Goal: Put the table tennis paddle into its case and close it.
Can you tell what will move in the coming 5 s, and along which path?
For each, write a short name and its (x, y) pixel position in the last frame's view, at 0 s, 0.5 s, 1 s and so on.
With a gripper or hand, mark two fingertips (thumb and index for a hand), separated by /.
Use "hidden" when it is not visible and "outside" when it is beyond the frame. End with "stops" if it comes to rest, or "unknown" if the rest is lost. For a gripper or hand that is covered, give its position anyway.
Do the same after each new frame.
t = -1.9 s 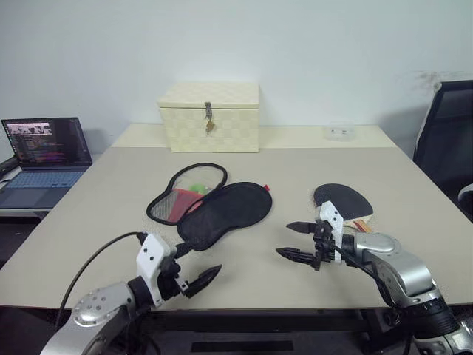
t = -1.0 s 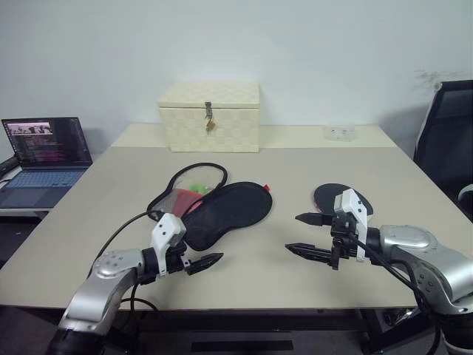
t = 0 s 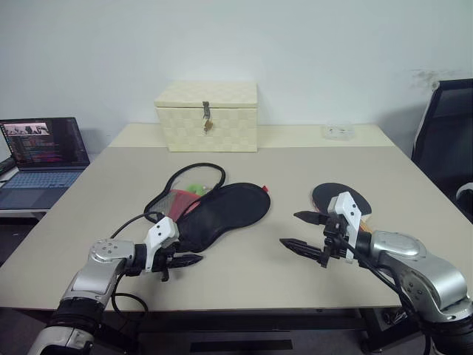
black and red paddle case: (208, 206) (220, 212) (225, 214) (230, 216) (232, 217) (229, 218) (231, 213) (246, 212) (249, 212) stops
green ring zipper pull: (195, 191) (201, 192) (202, 193) (203, 193) (201, 194) (197, 195) (198, 195) (212, 195) (215, 194) stops
left gripper: (203, 257)/(194, 245) (235, 253)/(228, 248) (228, 248)/(221, 239) (221, 243)/(213, 230) (217, 237)/(208, 221) (208, 226)/(200, 210) (207, 227)/(199, 212) (214, 230)/(207, 214) (215, 231)/(208, 214) (216, 231)/(208, 215) (221, 231)/(214, 214)
right gripper: (279, 240)/(293, 214) (288, 234)/(303, 209) (286, 231)/(302, 215) (283, 229)/(301, 220) (277, 224)/(297, 223) (253, 220)/(272, 217) (270, 210)/(274, 209) (285, 209)/(289, 207) (288, 208)/(300, 199) (291, 206)/(311, 190) (319, 214)/(341, 202)

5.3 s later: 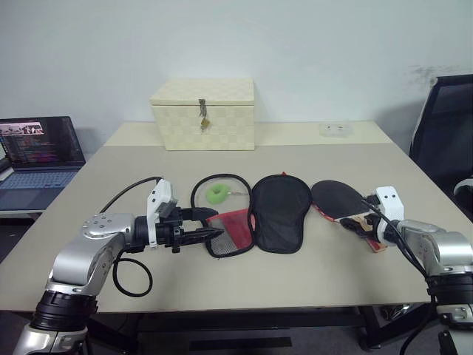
table tennis paddle: (345, 207) (349, 206) (354, 206) (310, 194) (282, 194) (282, 200) (282, 204) (281, 205) stops
left gripper: (225, 231)/(219, 212) (225, 230)/(219, 212) (226, 230)/(220, 212) (221, 229)/(214, 212) (217, 229)/(210, 213) (216, 231)/(209, 214) (215, 231)/(208, 214) (209, 236)/(203, 218) stops
right gripper: (340, 220)/(362, 212) (348, 226)/(366, 218) (354, 225)/(367, 220) (312, 216)/(324, 212) (283, 216)/(295, 212) (276, 218)/(293, 212) (269, 218)/(293, 208) (276, 241)/(295, 227) (268, 251)/(286, 236) (277, 251)/(294, 237) (273, 251)/(290, 236)

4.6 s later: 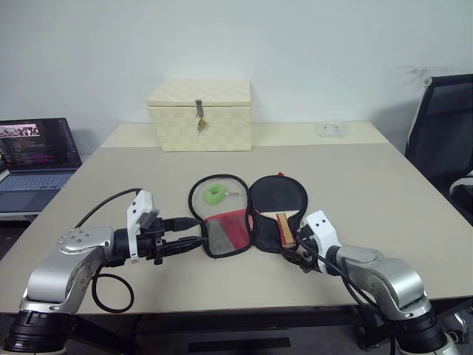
black and red paddle case: (248, 214) (247, 213) (247, 213) (252, 213) (268, 209) (277, 209) (279, 212) (276, 212) (268, 212) (257, 216) (249, 232)
table tennis paddle: (280, 205) (278, 205) (278, 205) (282, 206) (285, 206) (281, 206) (280, 206) (277, 206) (270, 206) (258, 211) (251, 226)
green ring zipper pull: (214, 195) (214, 195) (216, 195) (221, 194) (224, 193) (220, 193) (219, 194) (216, 194) (210, 195) (206, 196) (207, 199)
left gripper: (208, 239)/(201, 222) (207, 237)/(200, 220) (192, 230)/(187, 221) (198, 220)/(195, 217) (238, 203)/(236, 201) (255, 201)/(253, 199) (237, 213)/(235, 211) (225, 216)/(224, 214) (225, 214)/(223, 213) (222, 223)/(220, 221) (220, 241)/(218, 238)
right gripper: (279, 251)/(296, 237) (271, 251)/(288, 236) (284, 241)/(298, 224) (294, 240)/(305, 220) (300, 241)/(311, 221) (306, 233)/(321, 217) (298, 222)/(319, 214) (286, 220)/(306, 216) (276, 220)/(289, 218) (264, 226)/(271, 226) (258, 244)/(263, 244)

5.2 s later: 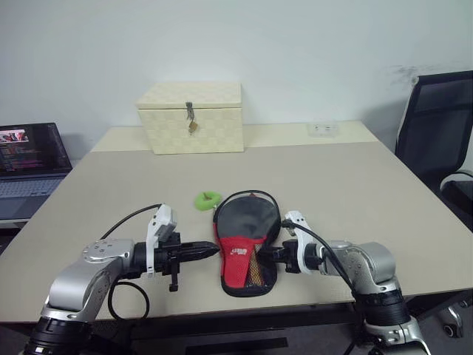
black and red paddle case: (248, 242) (250, 249) (250, 251) (249, 253) (252, 253) (257, 252) stops
table tennis paddle: (249, 234) (251, 240) (252, 240) (251, 242) (255, 242) (259, 241) stops
green ring zipper pull: (208, 200) (211, 203) (211, 203) (212, 202) (217, 201) (222, 200) (227, 199) (228, 199) (230, 197) (243, 202) (243, 203)
left gripper: (220, 249)/(219, 246) (220, 250)/(218, 247) (220, 249)/(218, 247) (214, 235)/(210, 229) (213, 216)/(201, 207) (224, 209)/(205, 200) (220, 206)/(214, 201) (219, 205)/(216, 202) (226, 205)/(212, 199) (236, 201)/(217, 195) (236, 202)/(220, 190)
right gripper: (257, 254)/(262, 253) (260, 260)/(265, 259) (261, 260)/(265, 259) (247, 258)/(262, 237) (229, 244)/(245, 225) (228, 246)/(247, 228) (231, 245)/(250, 226) (234, 244)/(253, 226) stops

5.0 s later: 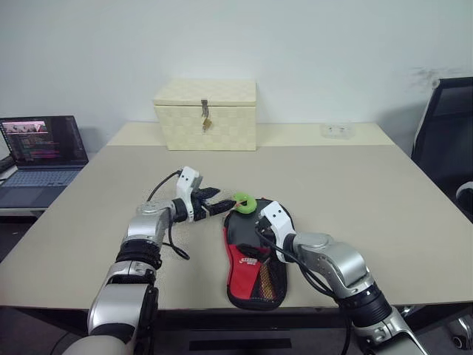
black and red paddle case: (257, 253) (256, 253) (256, 253) (257, 251) (261, 251) (264, 252) (265, 254) (271, 255) (273, 257) stops
table tennis paddle: (259, 242) (259, 242) (259, 242) (259, 240) (264, 241) (267, 243) (269, 244) (275, 246) (277, 248) stops
green ring zipper pull: (243, 203) (239, 203) (239, 202) (226, 190) (247, 180) hidden (260, 174) (285, 178) (293, 177) (305, 181) (316, 192)
left gripper: (236, 202)/(220, 190) (253, 223)/(242, 198) (246, 211)/(240, 201) (234, 194)/(229, 190) (251, 187)/(247, 183) (256, 187)/(253, 183) (264, 187)/(260, 183) (287, 192)/(283, 187) (293, 190)/(290, 186) (304, 195)/(301, 190) (316, 203)/(309, 198)
right gripper: (236, 246)/(255, 228) (236, 246)/(253, 228) (236, 244)/(254, 227) (242, 240)/(258, 226) (249, 245)/(264, 229) (251, 254)/(266, 238) (252, 257)/(267, 240) (254, 261)/(271, 243) (256, 263)/(272, 246) stops
human hand: outside outside outside outside outside outside (4, 123)/(11, 129) (5, 143)/(13, 147) (10, 143)/(19, 148) (8, 150)/(14, 157) (6, 158)/(10, 166)

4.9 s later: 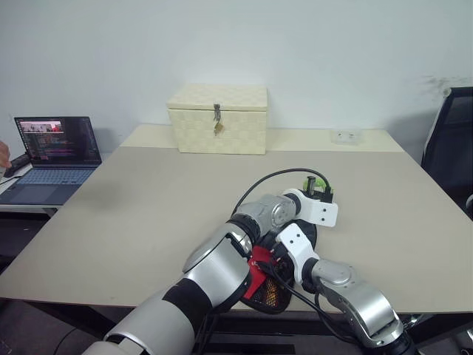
black and red paddle case: (276, 257) (272, 258) (268, 257) (265, 256) (263, 256) (259, 255) (252, 257) (245, 259) (245, 259) (248, 258) (250, 257)
table tennis paddle: (281, 248) (277, 249) (272, 247) (270, 246) (267, 245) (264, 245) (255, 246) (246, 247) (246, 247) (248, 247) (251, 246)
green ring zipper pull: (316, 186) (314, 216) (307, 212) (304, 212) (302, 211) (298, 210) (283, 208) (269, 205) (267, 205) (269, 204) (271, 203)
left gripper: (313, 200)/(310, 195) (325, 217)/(305, 212) (287, 172)/(271, 148) (263, 193)/(248, 169) (238, 214)/(226, 191) (220, 232)/(210, 209) (224, 234)/(213, 210) (227, 236)/(216, 212) (233, 238)/(223, 214) (241, 239)/(232, 217) (250, 240)/(241, 220)
right gripper: (256, 263)/(273, 247) (253, 264)/(270, 247) (245, 271)/(265, 249) (261, 255)/(275, 240) (276, 238)/(285, 231) (286, 225)/(291, 223) (275, 223)/(280, 220) (265, 221)/(269, 218) (268, 219)/(276, 213) (278, 215)/(289, 206) (287, 212)/(302, 198)

